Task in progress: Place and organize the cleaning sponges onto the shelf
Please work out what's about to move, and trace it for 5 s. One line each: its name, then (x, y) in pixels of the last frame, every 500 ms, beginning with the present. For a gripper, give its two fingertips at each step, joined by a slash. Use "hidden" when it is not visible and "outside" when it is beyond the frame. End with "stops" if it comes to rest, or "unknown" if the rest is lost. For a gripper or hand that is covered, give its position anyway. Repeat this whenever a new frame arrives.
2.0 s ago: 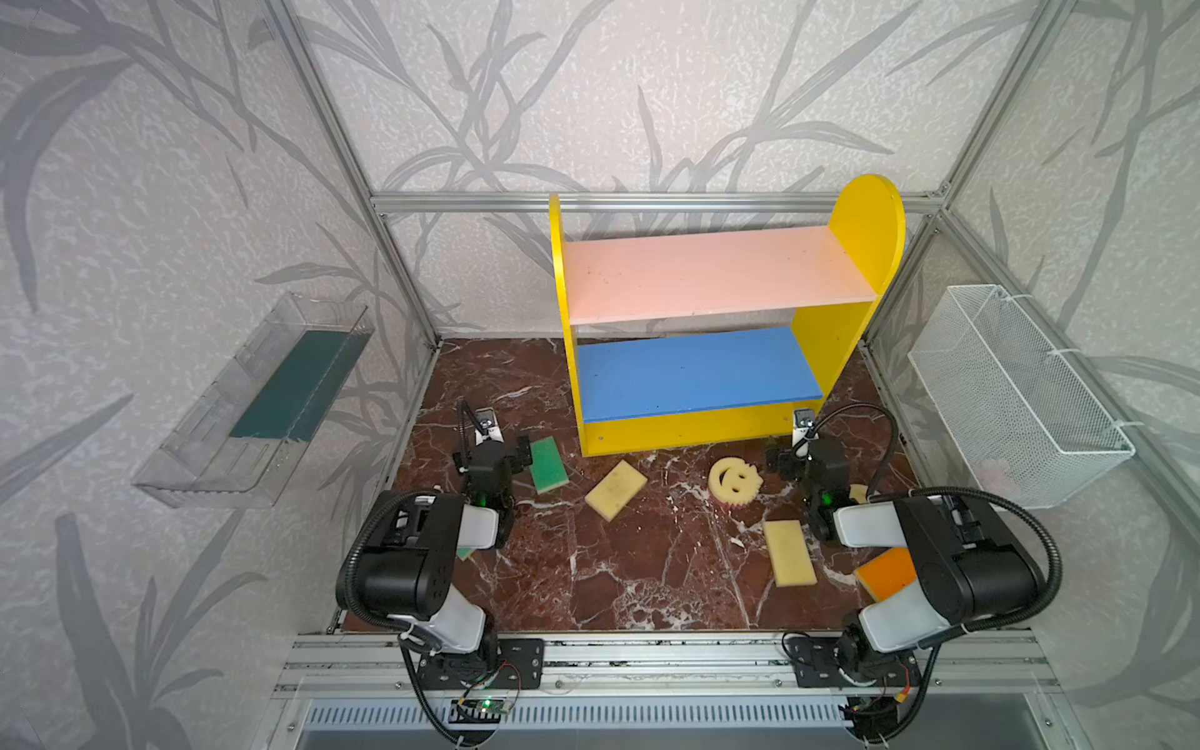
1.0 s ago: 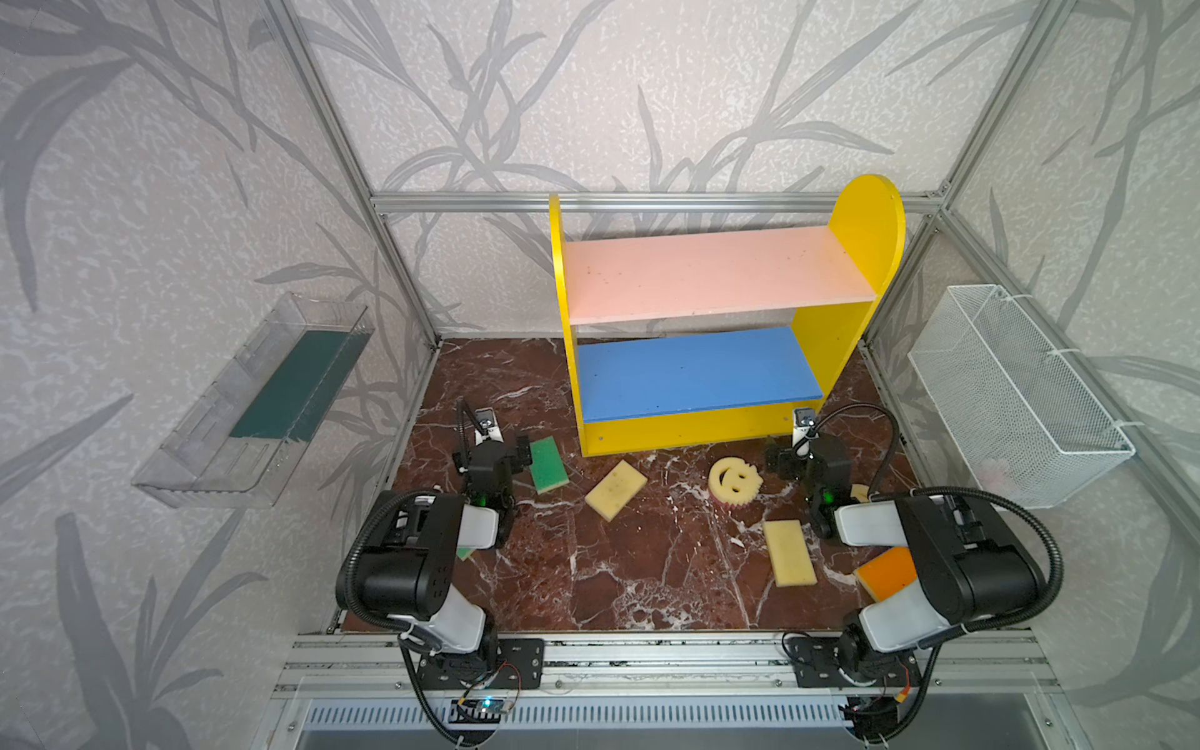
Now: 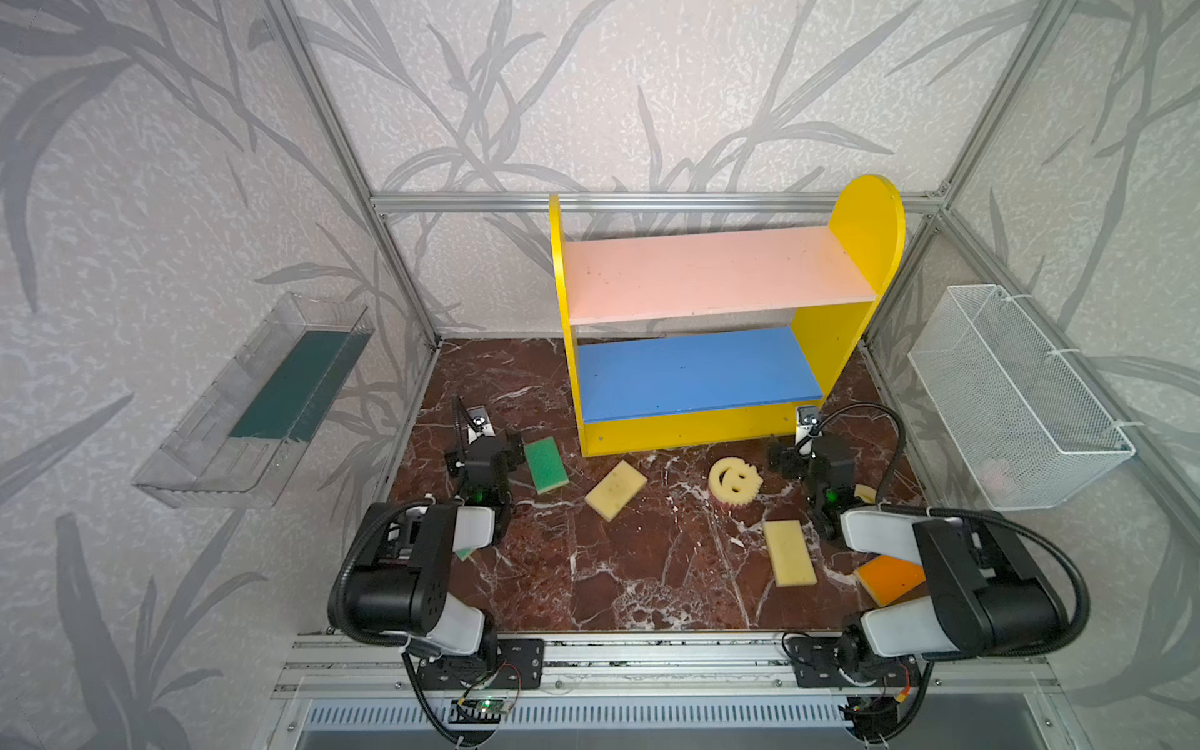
round yellow smiley sponge: (735, 482) (735, 482) (735, 482) (735, 482) (726, 471) (726, 471) (729, 469) (739, 465) (753, 439) (766, 360) (790, 288)
robot's left gripper: (460, 440)/(505, 430) (457, 419)/(507, 404) (509, 460)/(559, 449) (540, 488)/(587, 487) (550, 476)/(595, 473) (549, 480)/(593, 477) (548, 481)/(592, 478) (543, 483)/(587, 480) (539, 473)/(584, 470) (542, 462)/(589, 460) (565, 417)/(616, 419)
robot's right gripper: (774, 436)/(819, 432) (793, 429)/(834, 436) (779, 471)/(799, 477) (757, 490)/(774, 498) (744, 481)/(758, 489) (745, 474)/(756, 481) (747, 475)/(749, 476) (759, 466)/(759, 466) (779, 444)/(779, 444) (796, 366)/(796, 366) (820, 289)/(820, 289)

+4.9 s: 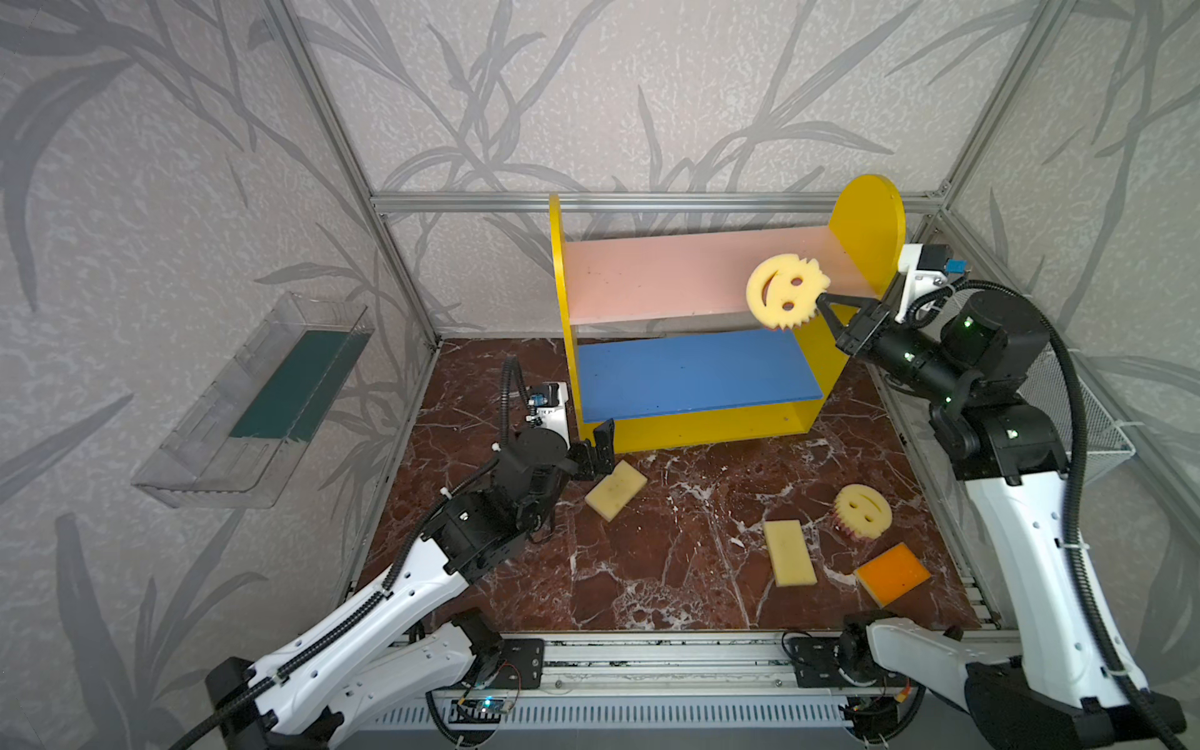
round yellow smiley sponge: (787, 291) (810, 274) (827, 265) stops
round yellow smiley sponge: (863, 512) (863, 512) (863, 512) (863, 512) (863, 512) (863, 512) (863, 512) (863, 512) (857, 506) (803, 503) (768, 502)
robot's left gripper: (561, 421)/(613, 423) (579, 412)/(630, 417) (583, 413)/(634, 418) (585, 415)/(635, 420) (582, 416)/(633, 421) (573, 437)/(622, 442) (581, 488)/(625, 490) (592, 493)/(634, 495) (602, 493)/(642, 495) (598, 493)/(638, 494) (592, 499)/(633, 499)
robot's right gripper: (818, 298)/(818, 298) (838, 267)/(838, 267) (851, 275)/(851, 275) (843, 265)/(855, 283) (835, 264)/(855, 289) (841, 368)/(862, 384) (822, 476)/(846, 494) (833, 486)/(866, 508) (822, 482)/(853, 502) (770, 482)/(800, 494) (728, 486)/(760, 496)

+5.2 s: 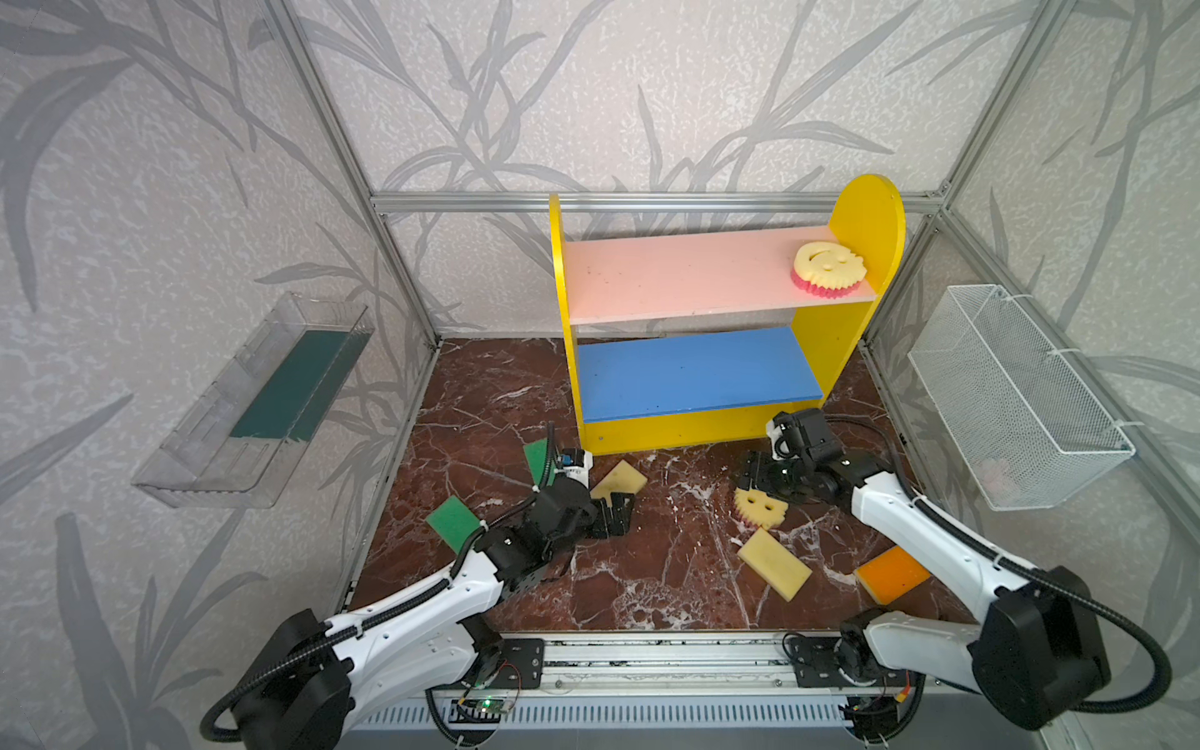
round yellow smiley sponge: (759, 502) (759, 502) (759, 502) (757, 501) (757, 501) (760, 486) (770, 454) (782, 394) (790, 320) (768, 255) (754, 255)
robot's left gripper: (592, 498)/(633, 498) (609, 488)/(650, 489) (618, 485)/(659, 485) (618, 485)/(659, 485) (617, 486)/(659, 486) (609, 474)/(651, 473) (588, 464)/(632, 464) (566, 439)/(615, 442) (560, 423)/(608, 424) (569, 429)/(615, 430) (577, 433)/(622, 433)
robot's right gripper: (730, 475)/(762, 485) (785, 476)/(796, 483) (775, 505)/(787, 514) (775, 507)/(781, 512) (777, 507)/(777, 507) (781, 495)/(781, 495) (792, 463)/(792, 463) (812, 411)/(812, 411) (814, 334)/(814, 334) (791, 265)/(791, 265) (778, 264)/(778, 264)

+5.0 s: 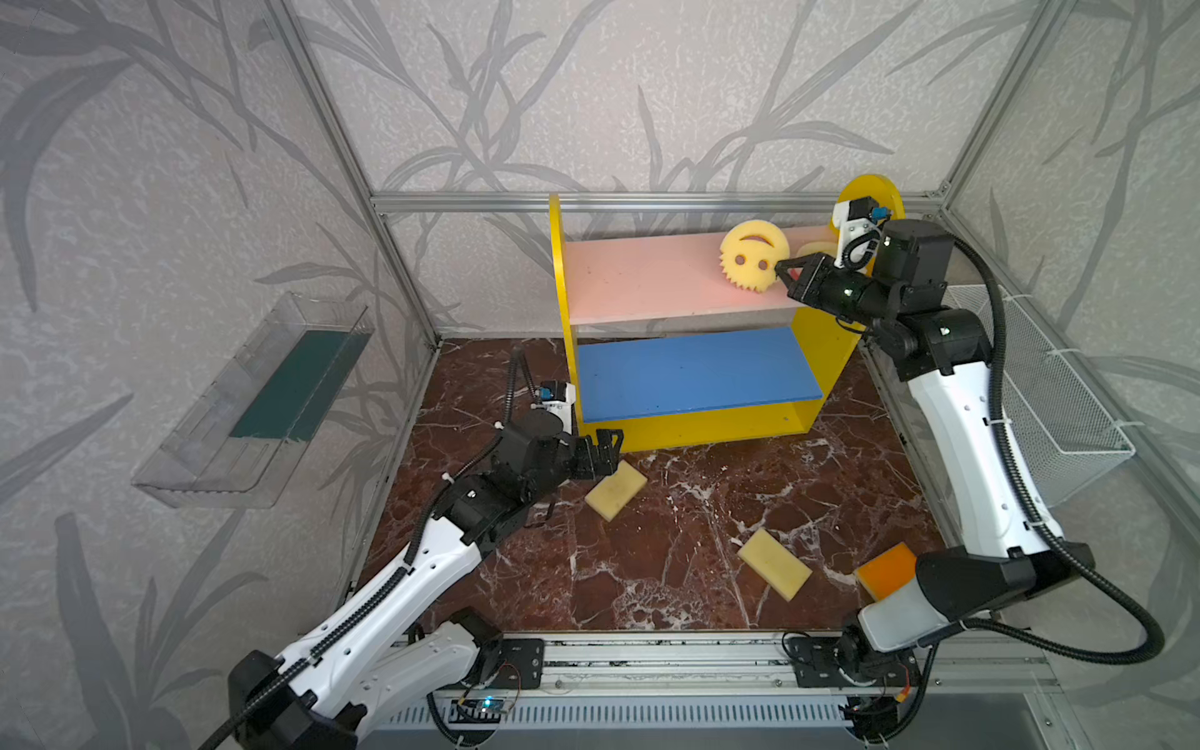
robot's right gripper: (777, 265)/(777, 265) (774, 257)/(790, 264) (764, 258)/(787, 268) (753, 260)/(781, 270) (741, 263)/(775, 268) (707, 238)/(750, 225) (674, 280)/(718, 256) (677, 275)/(720, 252) (682, 261)/(731, 238) (683, 266)/(727, 245) (701, 264)/(739, 249)

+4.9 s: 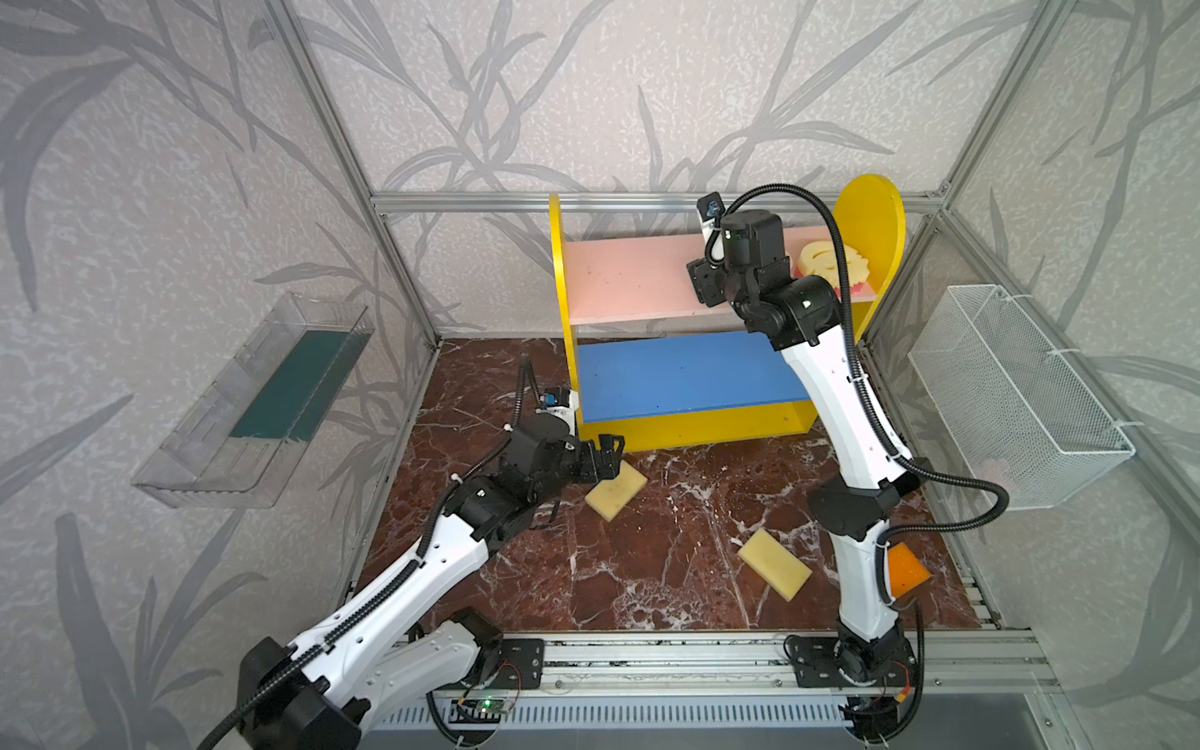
rectangular yellow sponge: (774, 564) (774, 564) (774, 564) (774, 564) (774, 564) (773, 566) (761, 570) (757, 572) (748, 566) (736, 549) (731, 544)
robot's left gripper: (579, 441)/(622, 440) (578, 441)/(623, 439) (574, 447)/(619, 446) (576, 496)/(620, 496) (583, 506)/(627, 506) (592, 509)/(634, 509) (595, 508)/(636, 508) stops
robot's right gripper: (699, 263)/(737, 248) (698, 268)/(746, 248) (698, 271)/(752, 245) (721, 434)/(765, 413) (761, 513)/(804, 519) (750, 537)/(786, 549) (734, 549)/(773, 556) (724, 566)/(766, 560) (727, 567)/(759, 558) (704, 541)/(740, 530) (705, 545)/(746, 530)

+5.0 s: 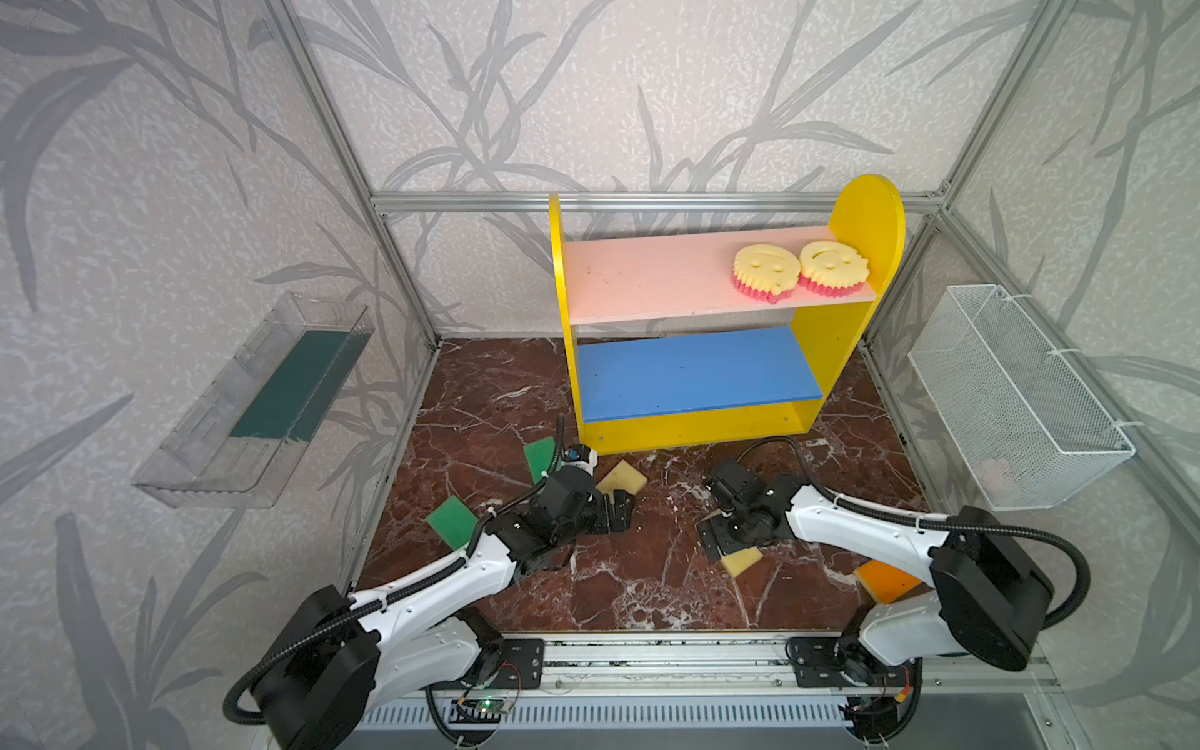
rectangular yellow sponge: (731, 544) (729, 537) (731, 520) (767, 435) (771, 381) (780, 364) stops
robot's left gripper: (593, 500)/(634, 499) (593, 502)/(634, 502) (593, 504)/(634, 504) (591, 506)/(632, 506) (592, 508)/(633, 509) (593, 509)/(634, 510) (594, 511)/(635, 512) (587, 508)/(629, 507) (577, 493)/(618, 492) (572, 492)/(611, 491) (600, 494)/(637, 495)
robot's right gripper: (705, 545)/(746, 530) (724, 567)/(763, 552) (732, 551)/(762, 542) (756, 462)/(787, 463) (761, 406)/(793, 407) (770, 387)/(802, 390) (769, 380)/(808, 384) (764, 380)/(809, 383) (769, 387)/(814, 393) (764, 424)/(808, 429) (765, 436)/(809, 440)

